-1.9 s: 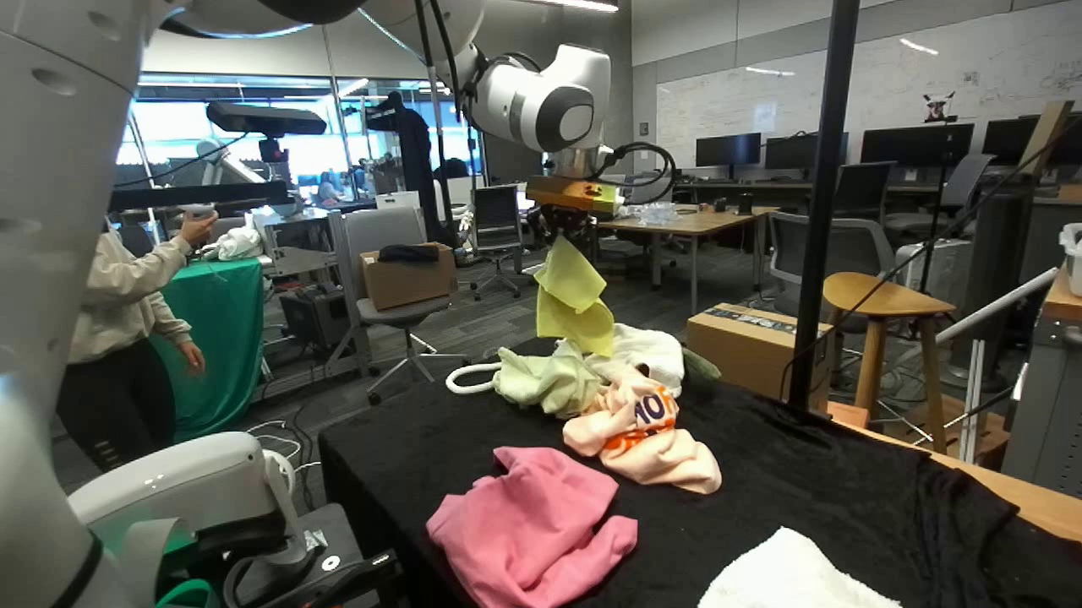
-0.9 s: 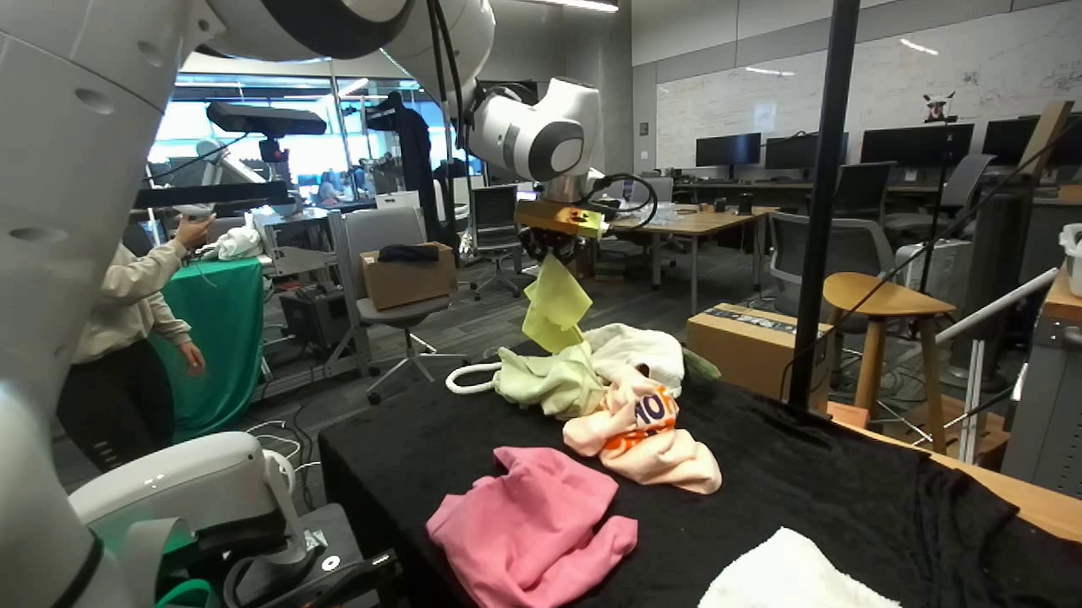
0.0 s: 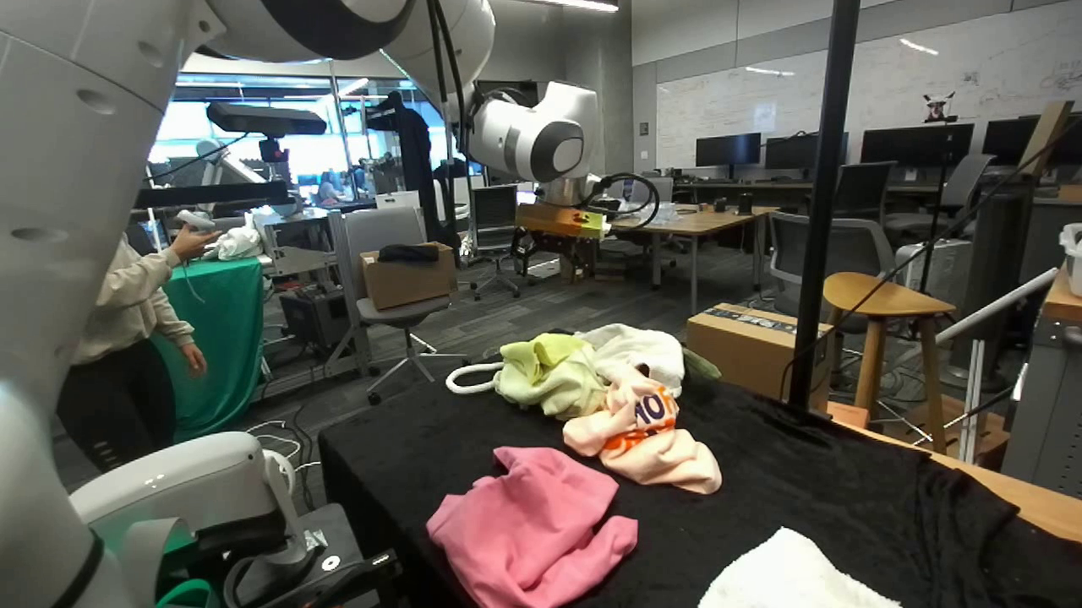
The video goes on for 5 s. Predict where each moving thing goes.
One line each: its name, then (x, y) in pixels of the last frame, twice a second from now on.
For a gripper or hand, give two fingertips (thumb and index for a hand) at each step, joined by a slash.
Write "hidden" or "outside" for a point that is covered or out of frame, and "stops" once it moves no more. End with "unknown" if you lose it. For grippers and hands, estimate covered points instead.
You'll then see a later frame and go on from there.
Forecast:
human hand (holding controller) on the left: (200, 231)/(220, 235) (169, 250)/(193, 257) (138, 268)/(160, 274) (117, 279)/(137, 285) outside outside outside outside outside outside outside
gripper: (571, 283)/(528, 277) (608, 316)/(560, 308) (671, 354)/(615, 341) (745, 400)/(678, 378) (798, 452)/(721, 416) (811, 507)/(733, 457) (826, 561)/(748, 499) outside/(788, 546) outside/(803, 570) outside/(808, 578) outside

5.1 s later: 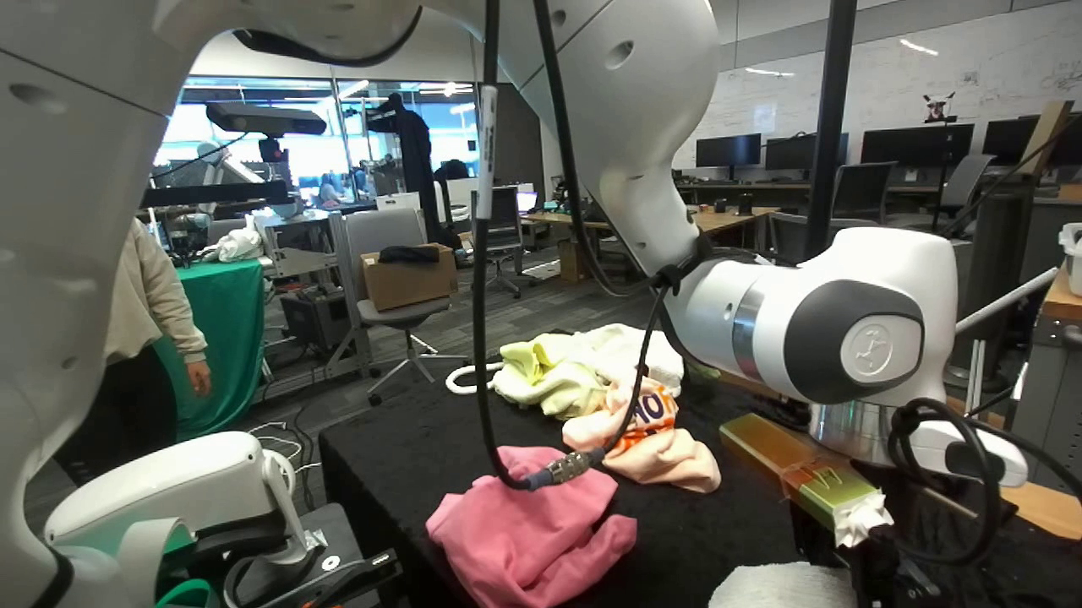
white towel: (798, 598) (793, 587) (777, 511) (723, 419) (664, 350) (630, 323) (609, 322) (610, 331) (611, 343) stops
human hand (holding controller) on the left: outside outside outside (143, 239)/(165, 244) (177, 224)/(197, 228) (192, 226)/(212, 229) (203, 232)/(222, 235) (205, 233)/(225, 236) (197, 236)/(218, 240) (166, 252)/(192, 259) (128, 255)/(152, 264)
gripper: outside outside/(836, 604) (803, 481)/(795, 477) (736, 385)/(729, 383) (673, 319)/(667, 318) (634, 290)/(629, 290) (612, 294)/(608, 294) (616, 299)/(611, 299) (633, 297)/(603, 297) (666, 316)/(616, 317) (715, 357)/(655, 354)

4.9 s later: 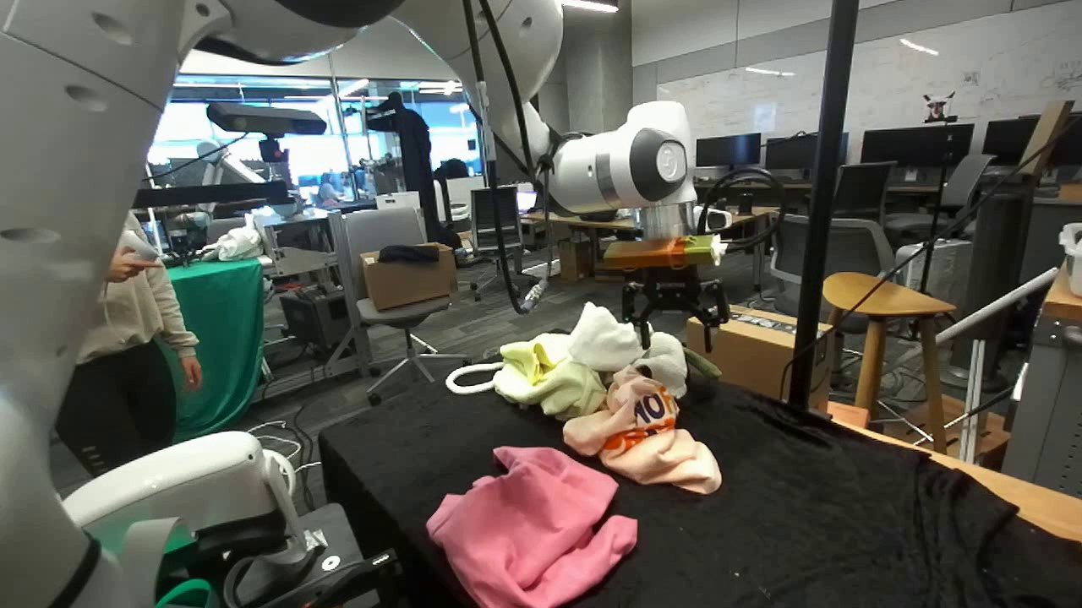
pink garment: (531, 527) (531, 527) (531, 527) (531, 527) (531, 527) (531, 527) (531, 527) (529, 534) (529, 535) (541, 526) (567, 493)
human hand (holding controller) on the left: (134, 255)/(159, 263) (91, 258)/(108, 267) outside outside outside outside outside outside outside outside (66, 242)/(89, 244)
human hand (empty) on the right: (183, 377)/(191, 392) (183, 373)/(191, 389) (150, 379)/(162, 395) (129, 381)/(142, 398) (119, 382)/(133, 399) (114, 382)/(130, 399) (113, 383)/(128, 399) (112, 383)/(127, 400) (113, 383)/(128, 400) (124, 381)/(137, 399) (133, 379)/(146, 396)
gripper: (710, 351)/(651, 349) (718, 392)/(655, 381) (678, 451)/(616, 423) (647, 502)/(586, 460) (639, 507)/(581, 462) (615, 505)/(561, 461) (600, 511)/(547, 469) (597, 532)/(544, 491) (585, 533)/(552, 508) (575, 515)/(569, 511) (607, 447)/(601, 444)

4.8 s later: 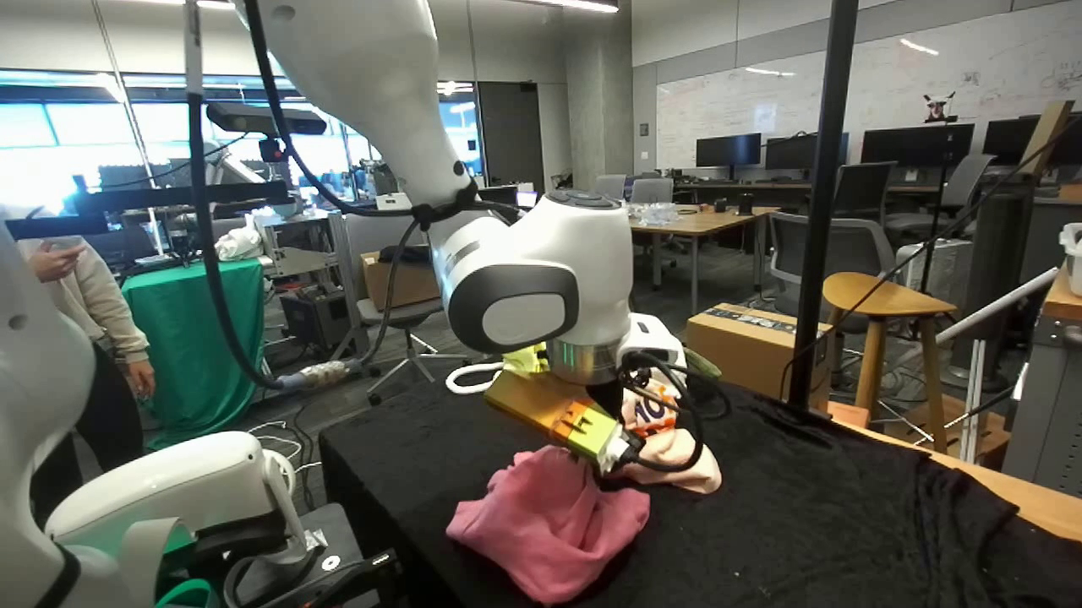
pink garment: (548, 520) (593, 452) (588, 384) (587, 334) (575, 319) (559, 316) (550, 321) (558, 342) stops
human hand (holding controller) on the left: (57, 247)/(83, 248) (81, 234)/(101, 237) (125, 219)/(145, 218) (165, 212)/(184, 211) (187, 212)/(206, 212) (200, 222)/(218, 223) (207, 238)/(226, 241) (205, 243)/(225, 247) (194, 230)/(215, 232) (161, 232)/(187, 235) (123, 264)/(152, 270)
human hand (empty) on the right: (130, 380)/(142, 399) (137, 378)/(151, 393) (142, 377)/(154, 393) (152, 377)/(162, 393) (166, 373)/(173, 390) (173, 371)/(180, 388) (175, 371)/(182, 387) (176, 370)/(183, 387) (180, 369)/(187, 384) (169, 373)/(179, 389) (158, 378)/(169, 395)
gripper: (594, 480)/(588, 477) (613, 398)/(607, 396) (604, 330)/(598, 329) (596, 288)/(591, 288) (590, 278)/(586, 278) (561, 274)/(557, 274) (557, 289)/(553, 289) (581, 326)/(577, 325) (603, 322)/(575, 318) (636, 292)/(592, 288) (700, 328)/(648, 321)

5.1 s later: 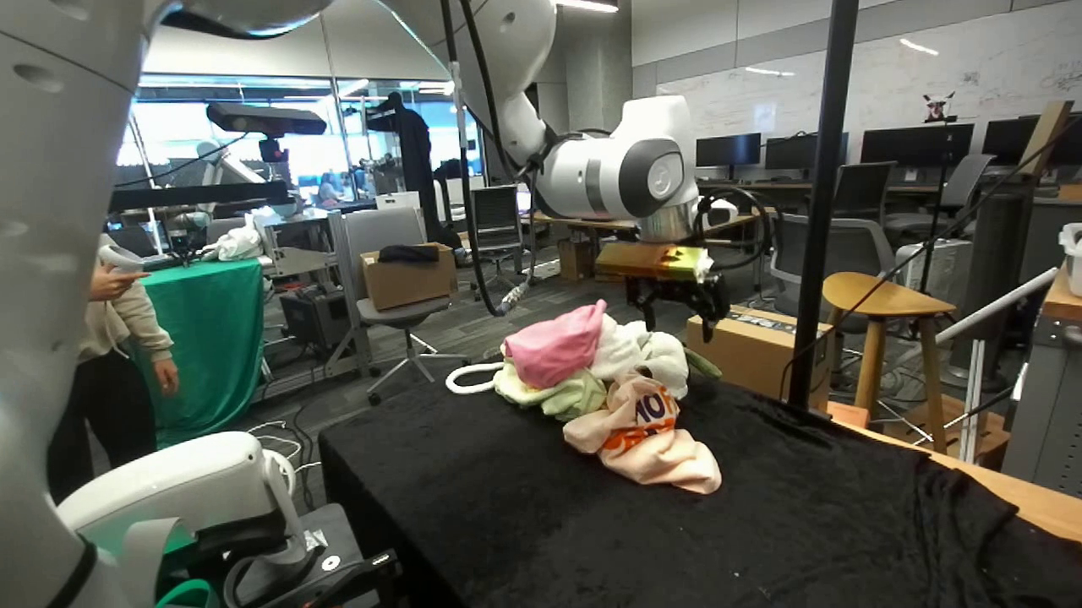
gripper: (707, 339)/(654, 331) (728, 409)/(669, 391) (709, 428)/(652, 406) (667, 428)/(606, 403) (656, 422)/(594, 401) (666, 406)/(606, 392) (663, 407)/(605, 395) (672, 412)/(614, 404) (660, 425)/(620, 418) (639, 427)/(634, 426) (630, 408)/(624, 406)

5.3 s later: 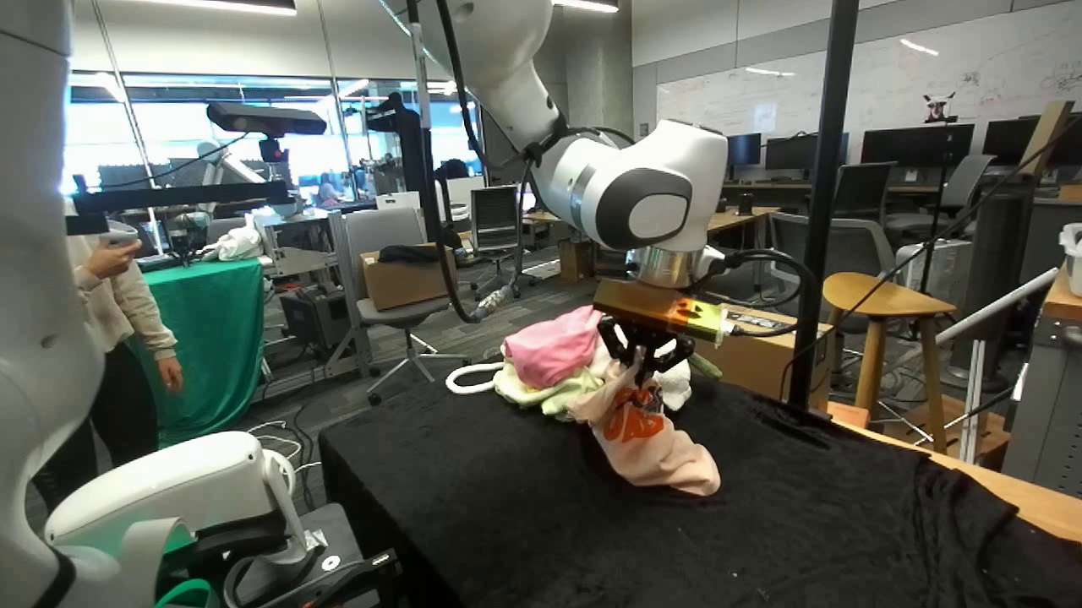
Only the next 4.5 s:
peach printed T-shirt: (646, 431) (648, 401) (660, 368) (649, 331) (632, 315) (623, 333) (626, 358) (627, 370) stops
human hand (holding controller) on the left: (115, 241)/(142, 243) (115, 218)/(138, 212) (113, 201)/(135, 198) (129, 181)/(151, 182) (168, 185)/(188, 186) (201, 219)/(220, 221) (205, 244)/(225, 248) (194, 247)/(216, 252) (186, 231)/(208, 235) (178, 215)/(200, 217)
human hand (empty) on the right: (162, 377)/(172, 392) (164, 375)/(174, 392) (164, 375)/(176, 390) (166, 373)/(176, 388) (168, 371)/(176, 388) (173, 368)/(181, 385) (175, 369)/(183, 385) (177, 370)/(186, 385) (181, 369)/(191, 383) (184, 368)/(196, 382)
gripper: (637, 387)/(631, 385) (644, 337)/(641, 336) (653, 281)/(650, 281) (643, 238)/(641, 238) (609, 220)/(606, 220) (589, 237)/(586, 238) (589, 295)/(587, 295) (564, 341)/(562, 341) (561, 354)/(559, 354) (573, 324)/(544, 319)

